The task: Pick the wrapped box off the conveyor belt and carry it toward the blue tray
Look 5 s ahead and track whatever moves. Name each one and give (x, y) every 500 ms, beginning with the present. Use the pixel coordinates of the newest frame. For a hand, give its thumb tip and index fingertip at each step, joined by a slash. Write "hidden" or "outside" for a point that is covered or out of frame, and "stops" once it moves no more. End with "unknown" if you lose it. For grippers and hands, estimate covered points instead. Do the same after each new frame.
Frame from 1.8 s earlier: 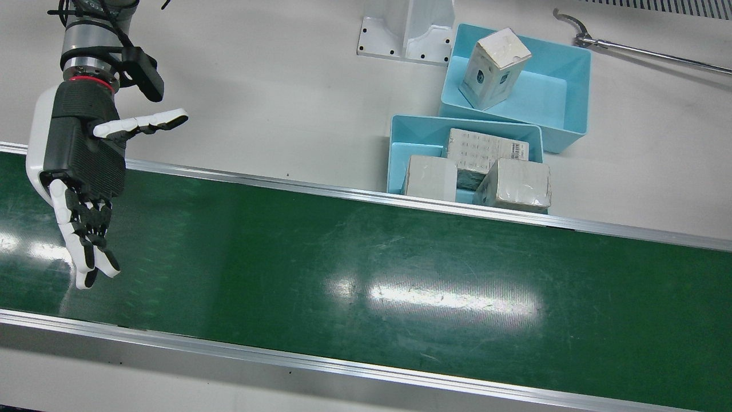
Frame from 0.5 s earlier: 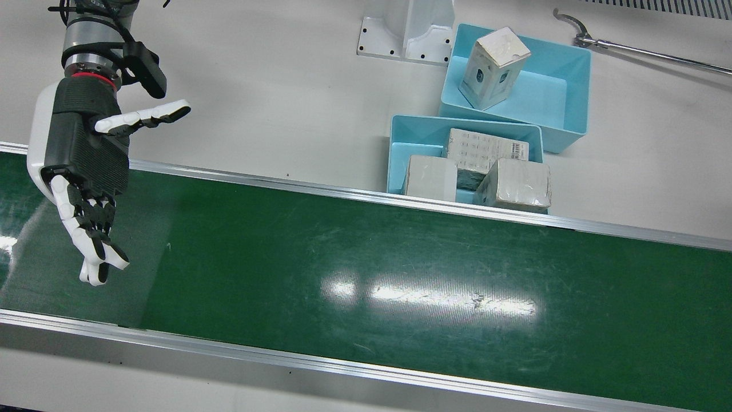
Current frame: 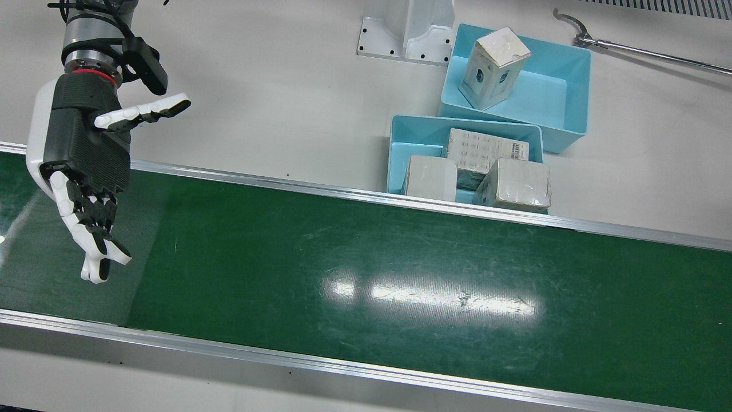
plastic-wrapped white box: hidden hidden hidden hidden hidden hidden (721, 317) (716, 314) (702, 309) (687, 303) (669, 298)
five-fingered robot hand: (189, 102)/(101, 256) (209, 98)/(134, 251) (223, 80)/(158, 234) (227, 40)/(165, 198) (229, 20)/(168, 178) (234, 7)/(179, 157) (238, 1)/(189, 147) (240, 5)/(190, 160) (263, 36)/(217, 182) (289, 69)/(247, 205) (301, 98)/(255, 234)

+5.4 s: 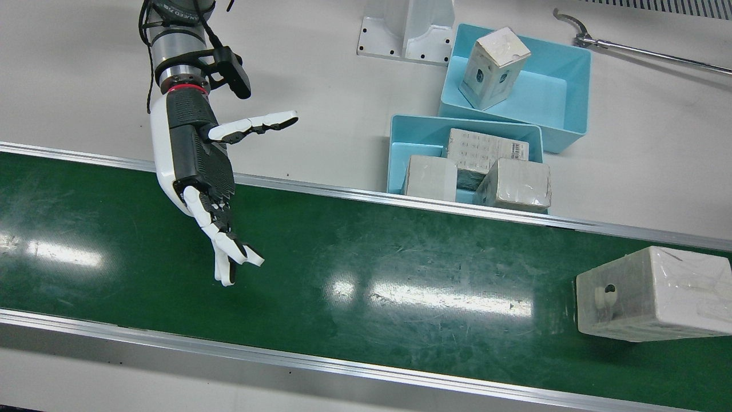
plastic-wrapped white box: (652, 294) (628, 291) (604, 287) (577, 283) (542, 279) (509, 274) (480, 270) (451, 266) (421, 262) (399, 258) (386, 252)
five-fingered robot hand: (296, 117)/(242, 260) (301, 120)/(247, 265) (305, 124)/(252, 269) (309, 133)/(255, 278) (314, 153)/(256, 295) (319, 172)/(258, 309) (330, 183)/(275, 313) (353, 192)/(303, 322) (376, 200)/(331, 330) (390, 210)/(359, 321) (395, 218)/(386, 291)

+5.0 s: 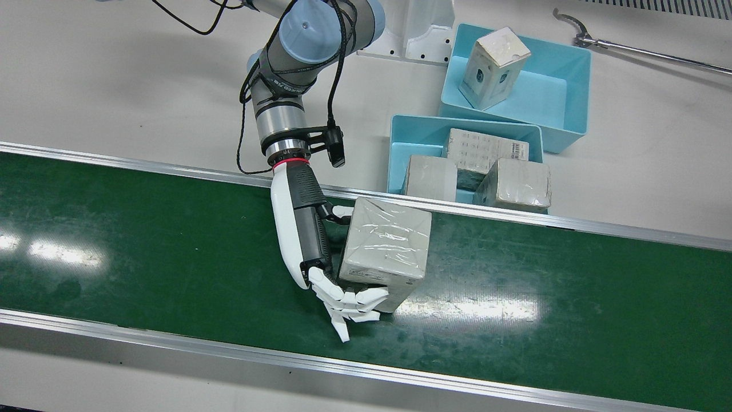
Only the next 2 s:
plastic-wrapped white box: (385, 254) (402, 212) (420, 170) (449, 128) (479, 86)
five-fingered robot hand: (395, 220)/(385, 294) (403, 187)/(399, 240) (414, 153)/(416, 189) (440, 116)/(450, 148) (467, 79)/(483, 108)

